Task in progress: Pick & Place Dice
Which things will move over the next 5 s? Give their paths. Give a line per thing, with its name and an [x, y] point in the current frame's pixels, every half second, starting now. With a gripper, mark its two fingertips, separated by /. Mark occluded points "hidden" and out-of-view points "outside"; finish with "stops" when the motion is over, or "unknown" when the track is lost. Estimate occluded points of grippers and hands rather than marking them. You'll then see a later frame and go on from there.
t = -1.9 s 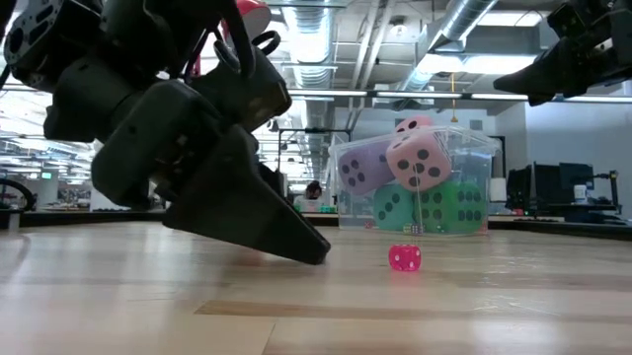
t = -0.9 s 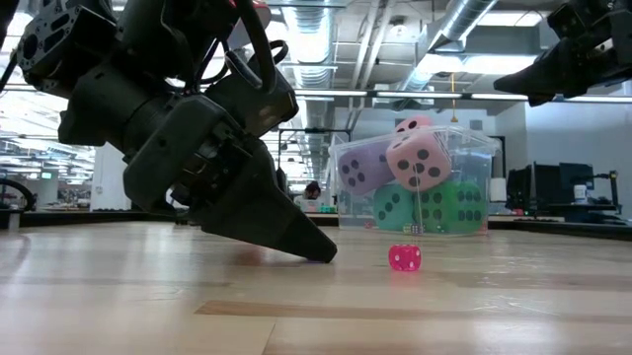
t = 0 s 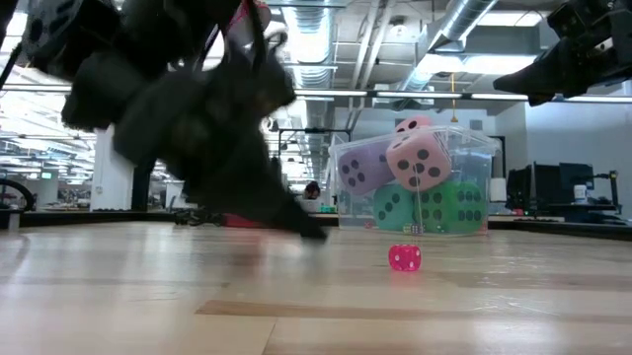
left gripper: [322, 239]/[324, 235] [351, 116]/[352, 113] [365, 93]/[365, 90] [384, 108]/[381, 105] [387, 120]/[381, 117] [393, 109]/[379, 108] [393, 76]/[384, 76] [380, 87]/[379, 84] [290, 51]/[290, 48] [217, 53]/[217, 50] [173, 88]/[172, 85]

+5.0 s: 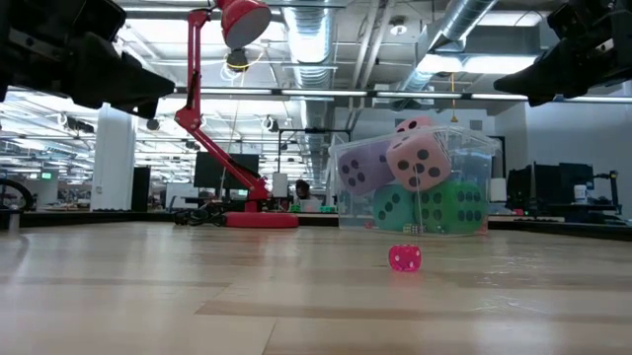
left gripper: [173, 88]/[172, 85] [160, 79]/[159, 73] stops
right gripper: [495, 84]/[498, 87] [495, 72]/[498, 75] [474, 36]/[477, 39] [457, 44]/[460, 47] [439, 51]/[442, 55] [427, 58]/[430, 62] [388, 43]/[391, 47] [370, 25]/[373, 29] [367, 15]/[370, 19] [364, 4]/[367, 8] [363, 0]/[366, 0]

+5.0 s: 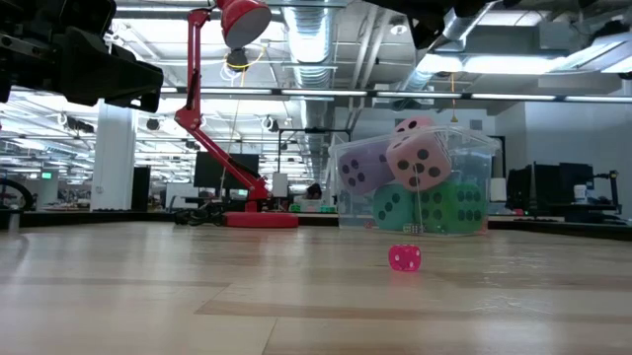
small pink die: [404, 258] [404, 258] [404, 258] [404, 258] [404, 258] [404, 258] [404, 258] [404, 258] [404, 258] [394, 257] [382, 259]
right gripper: [363, 0]/[366, 0] outside outside outside outside [382, 115]/[384, 118] [383, 127]/[385, 130] [387, 123]/[384, 138] [391, 125]/[384, 149] [398, 190]/[388, 198] [413, 266]/[398, 259]

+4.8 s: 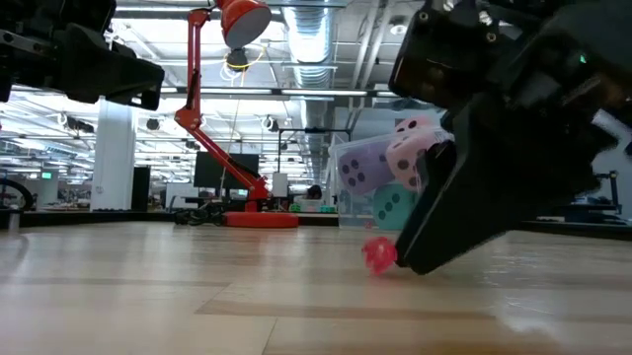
small pink die: [379, 254] [387, 267] [388, 269] [387, 269] [384, 269] [381, 269] [379, 269] stops
right gripper: [414, 266]/[399, 260] [413, 265]/[397, 257] [411, 262]/[396, 253] [407, 257]/[391, 250] [395, 241]/[376, 239] [383, 225]/[361, 228] [372, 228]/[349, 230] [364, 258]/[343, 252] [365, 271]/[344, 262] [366, 276]/[347, 266] [363, 274]/[348, 266]

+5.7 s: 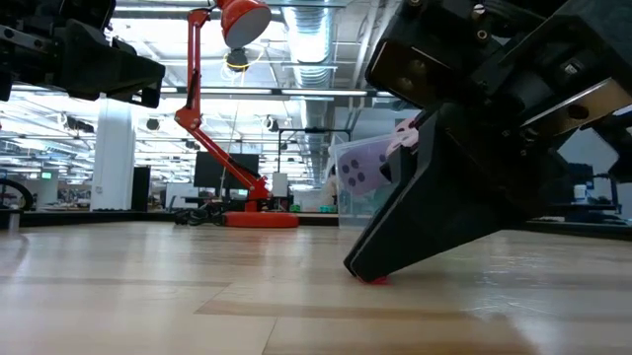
small pink die: [372, 267] [384, 163] [395, 59] [446, 91] [457, 119] [455, 122] [460, 138] [467, 163] [472, 178] stops
left gripper: [162, 74]/[161, 68] [162, 72]/[161, 67] [163, 70]/[162, 65] [163, 70]/[162, 65] [163, 70]/[162, 65] [163, 70]/[162, 65] [163, 70]/[162, 65] [163, 70]/[162, 65] [163, 70]/[162, 65] [164, 68]/[163, 63] [165, 60]/[164, 55]
right gripper: [359, 272]/[350, 266] [374, 163]/[371, 163] [389, 54]/[392, 60] [446, 93]/[440, 91] [461, 121]/[450, 121] [465, 124]/[446, 123] [463, 124]/[442, 122] [457, 123]/[437, 120] [448, 117]/[436, 114] [437, 97]/[434, 94] [425, 61]/[423, 59]

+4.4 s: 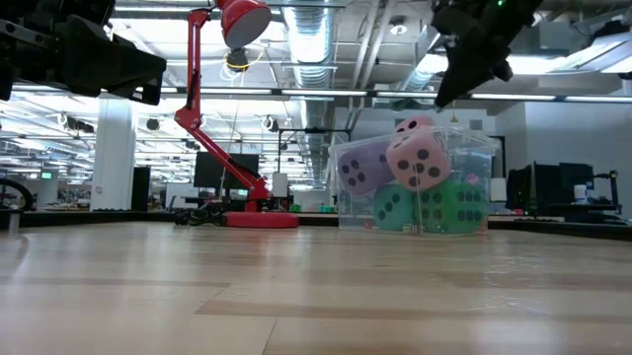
left gripper: [164, 68]/[163, 63] [164, 66]/[163, 61] [167, 34]/[166, 29] [144, 13]/[142, 9] outside outside outside outside outside outside outside
right gripper: [440, 106]/[436, 103] [423, 61]/[422, 59] [433, 58]/[431, 56] [444, 56]/[443, 54] [444, 56]/[443, 54] outside outside outside outside outside outside

